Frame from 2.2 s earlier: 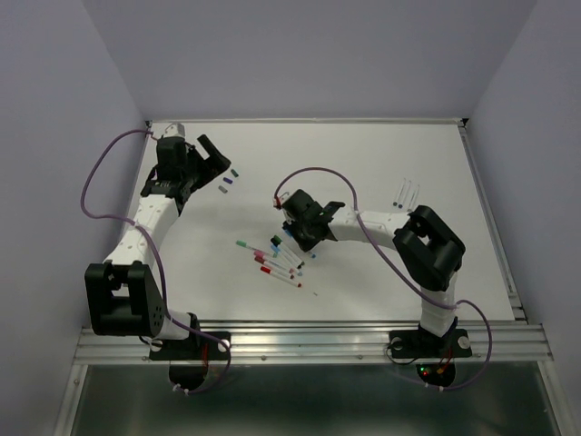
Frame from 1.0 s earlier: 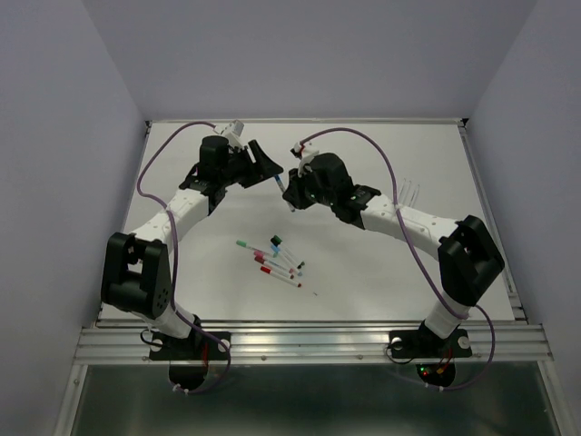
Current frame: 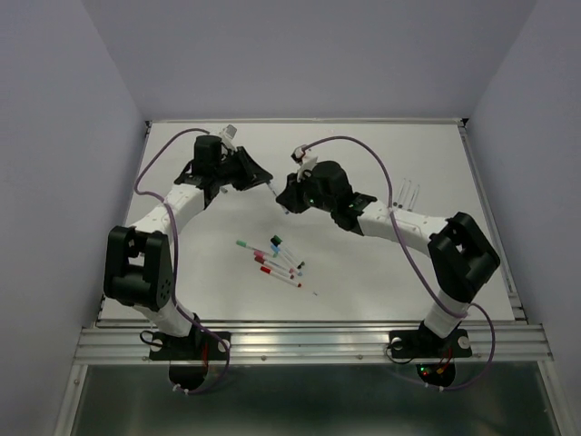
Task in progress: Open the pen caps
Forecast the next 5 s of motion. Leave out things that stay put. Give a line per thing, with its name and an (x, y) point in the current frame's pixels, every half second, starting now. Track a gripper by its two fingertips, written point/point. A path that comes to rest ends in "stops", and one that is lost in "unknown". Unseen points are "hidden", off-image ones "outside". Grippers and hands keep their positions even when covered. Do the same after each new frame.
blue pen body: (279, 199) (289, 208) (312, 198) (314, 198) (316, 198) (336, 193) (382, 184) (425, 195) (424, 204) stops
blue pen cap: (267, 181) (229, 160) (220, 183) (217, 194) stops
robot's left gripper: (267, 175)/(269, 174) (227, 155)/(229, 153) (218, 179)/(220, 177) (215, 196)/(217, 194) (215, 194)/(219, 191) (214, 195)/(223, 188) (202, 176)/(222, 161) (209, 171)/(231, 158) stops
robot's right gripper: (276, 202)/(278, 201) (288, 214)/(290, 213) (310, 200)/(313, 199) (314, 200)/(316, 200) (315, 200)/(318, 199) (319, 197)/(322, 196) (373, 185)/(377, 186) (428, 198)/(430, 200) (422, 204)/(425, 206) (417, 201)/(426, 205) (407, 177)/(435, 189)

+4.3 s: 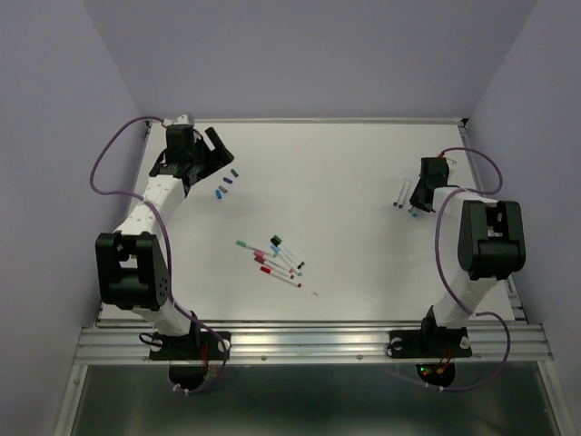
dark green pen body: (291, 253) (291, 253) (291, 253) (291, 253) (292, 252) (295, 243) (298, 227) (297, 204) (293, 192) (289, 189) (297, 211)
dark green pen cap: (278, 239) (278, 239) (278, 239) hidden hidden hidden (287, 205) (286, 187) (283, 173) (281, 170) (241, 156)
robot's left gripper: (211, 169)/(233, 157) (212, 169)/(234, 157) (213, 173)/(235, 160) (212, 179)/(234, 166) (211, 178)/(233, 165) (211, 178)/(233, 165) (215, 177)/(237, 165) (260, 173)/(280, 167) (275, 171)/(291, 166) (285, 166)/(285, 166) (251, 156)/(252, 156)
robot's right gripper: (419, 203)/(422, 204) (414, 184)/(441, 197) (325, 202)/(353, 196) (288, 247)/(309, 228) (290, 253)/(309, 232) (294, 246)/(301, 240) (297, 237)/(298, 236) (298, 194)/(298, 194) (289, 191)/(290, 191) (287, 190)/(288, 189) (294, 211)/(295, 210)

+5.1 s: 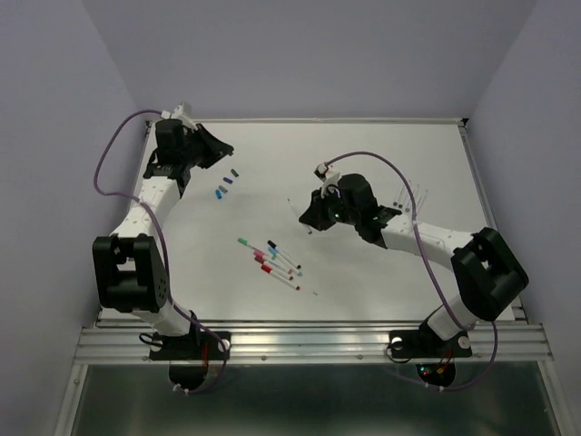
dark green pen body: (300, 216) (311, 206) (323, 202) (330, 199) (332, 197) (363, 188) (422, 183) (427, 193) (429, 201) stops
dark green pen cap: (231, 153) (228, 164) (229, 179) (231, 187) stops
robot's left gripper: (232, 149)/(233, 148) (227, 162)/(229, 161) (229, 182)/(231, 181) (231, 186)/(233, 185) (227, 183)/(234, 180) (224, 175)/(245, 164) (222, 159)/(246, 148) stops
robot's right gripper: (298, 219)/(299, 219) (311, 209)/(312, 208) (325, 203)/(326, 202) (332, 200)/(333, 200) (333, 198)/(334, 198) (350, 191)/(351, 191) (420, 185)/(421, 186) (427, 197)/(428, 198) (430, 202)/(431, 203) (424, 204)/(430, 207) (420, 186)/(444, 199)

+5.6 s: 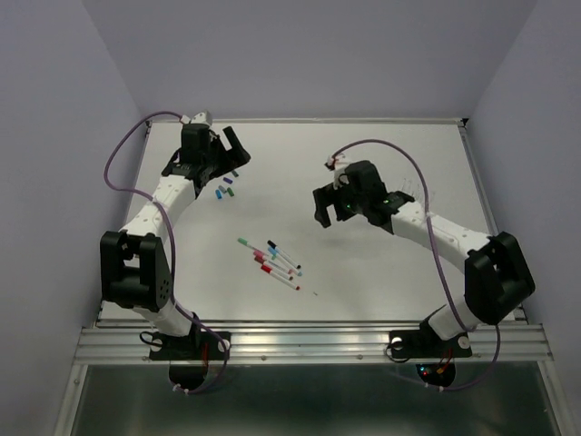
black pen body: (286, 256) (287, 256) (289, 254) (290, 249) (296, 222) (299, 200) (293, 198) (289, 199) (294, 211) (316, 201) (332, 194)
black pen cap: (271, 243) (271, 243) hidden hidden hidden (290, 183) (284, 180) (276, 177) (242, 166) (230, 174) (232, 178)
robot's left gripper: (225, 167)/(249, 156) (225, 172)/(249, 161) (225, 172)/(249, 161) (225, 172)/(249, 161) (227, 172)/(250, 162) (260, 174)/(280, 168) (282, 176)/(288, 174) (282, 172)/(284, 172) (233, 158)/(235, 157) (228, 169)/(230, 168) (232, 175)/(235, 173)
robot's right gripper: (314, 216)/(338, 203) (284, 258)/(301, 235) (285, 255)/(303, 233) (286, 255)/(297, 240) (291, 243)/(293, 241) (295, 198)/(297, 197) (288, 196)/(291, 194) (286, 197)/(288, 196) (290, 220)/(292, 218) (315, 200)/(317, 199) (334, 194)/(337, 193)

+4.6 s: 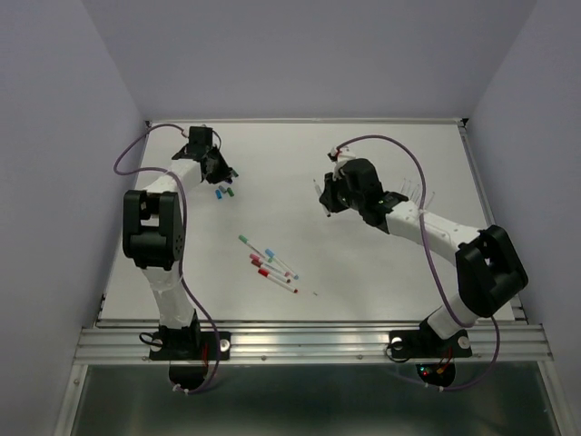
black pen body: (321, 198) (335, 193) (343, 192) (352, 189) (375, 182) (387, 183) (393, 187) stops
robot's left gripper: (228, 176)/(231, 175) (233, 177)/(235, 175) (232, 180)/(237, 178) (230, 179)/(246, 172) (226, 161)/(246, 153) (226, 170)/(247, 161) (225, 169)/(248, 160) (224, 167)/(247, 157) (222, 170)/(248, 160) (219, 188)/(245, 176) (218, 195)/(244, 183)
robot's right gripper: (321, 198)/(324, 197) (335, 194)/(338, 193) (341, 192)/(344, 191) (352, 189)/(354, 189) (375, 183)/(378, 184) (390, 184)/(392, 184) (392, 185)/(397, 187) (382, 182)/(405, 189) (357, 186)/(386, 187) (281, 248)/(303, 231) (276, 257)/(297, 236)

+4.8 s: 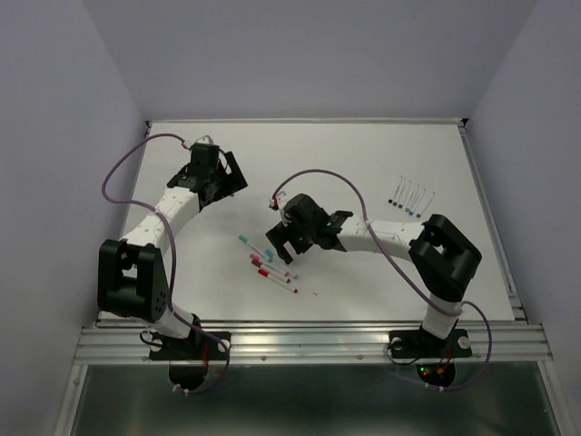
light blue pen body: (283, 265) (284, 264) (292, 258) (307, 224) (296, 204) (293, 202) (293, 207) (295, 223) (301, 226) (308, 221) (313, 221)
light blue pen cap: (269, 253) hidden hidden (295, 208) (287, 189) hidden hidden hidden hidden hidden (237, 190)
robot's left gripper: (218, 195)/(244, 184) (218, 195)/(244, 183) (219, 195)/(244, 183) (243, 185)/(266, 175) (276, 189)/(293, 182) (289, 185)/(291, 184) (285, 190)/(287, 189) (243, 160)/(246, 158) (239, 163)/(241, 161) (232, 183)/(236, 181) (231, 192)/(238, 188)
robot's right gripper: (279, 255)/(300, 236) (278, 261)/(298, 241) (287, 252)/(288, 252) (298, 219)/(299, 219) (288, 196)/(289, 195) (286, 193)/(287, 193) (285, 203)/(286, 202) (288, 226)/(289, 225) (294, 222)/(295, 221) (302, 216)/(304, 215) (307, 216)/(308, 215)

